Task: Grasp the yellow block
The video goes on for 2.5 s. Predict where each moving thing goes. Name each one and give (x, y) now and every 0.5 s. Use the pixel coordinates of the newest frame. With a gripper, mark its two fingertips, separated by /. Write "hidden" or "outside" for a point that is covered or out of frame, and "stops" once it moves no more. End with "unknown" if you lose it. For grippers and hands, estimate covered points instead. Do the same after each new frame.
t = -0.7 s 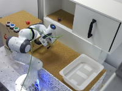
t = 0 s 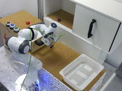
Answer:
gripper: (52, 41)/(48, 38) (50, 36)/(45, 32) (42, 30)/(36, 28) (35, 29)/(29, 30) (36, 29)/(31, 32) (38, 31)/(33, 34)

